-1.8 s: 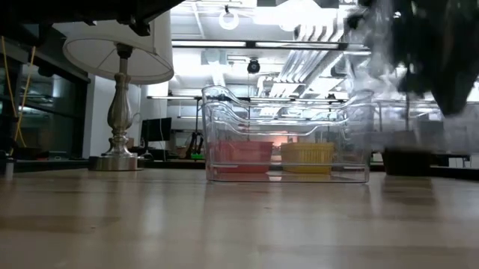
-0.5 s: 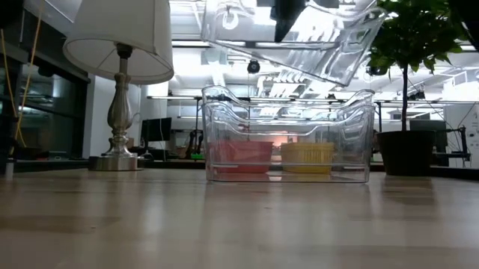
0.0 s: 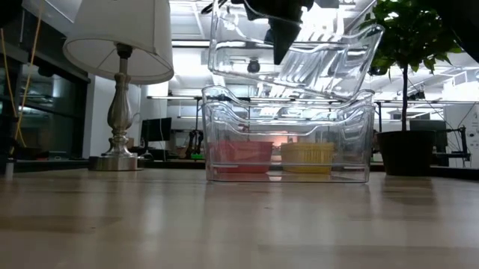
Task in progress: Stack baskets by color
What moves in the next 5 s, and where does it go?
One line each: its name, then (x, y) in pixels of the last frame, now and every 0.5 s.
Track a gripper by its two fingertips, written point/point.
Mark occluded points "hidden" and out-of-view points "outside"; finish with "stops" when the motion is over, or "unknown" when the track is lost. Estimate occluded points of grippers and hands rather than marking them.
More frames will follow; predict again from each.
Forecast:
clear plastic basket: (292, 55) (297, 66) (301, 67) (303, 65) (301, 70) (297, 81) (293, 92) (292, 111) stops
clear plastic basket: (288, 129) (289, 129) (300, 129) (303, 128) (301, 127) (297, 128) (292, 129) stops
clear plastic basket: (288, 146) (289, 146) (300, 146) (303, 146) (301, 146) (297, 146) (292, 146) stops
robot's right gripper: (277, 64)/(277, 64) (282, 76)/(282, 76) (287, 82)/(287, 82) (287, 80)/(287, 80) (294, 88)/(294, 88) (286, 95)/(286, 95) (283, 97)/(282, 98) (295, 91)/(293, 98) (307, 51)/(304, 58) outside outside

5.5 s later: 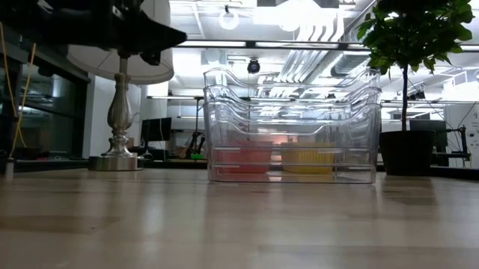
robot's left gripper: (187, 37)/(187, 37) (136, 46)/(136, 46) (121, 56)/(121, 56) (120, 64)/(120, 64) (120, 64)/(120, 64) (120, 64)/(120, 64) (119, 57)/(119, 57) (116, 54)/(116, 54) stops
robot's right gripper: (376, 7)/(376, 7) (376, 9)/(376, 9) (387, 12)/(387, 12) (373, 22)/(373, 22) (367, 61)/(367, 61) (371, 89)/(371, 89) (371, 83)/(371, 83) (373, 62)/(373, 62) (374, 66)/(374, 66) stops

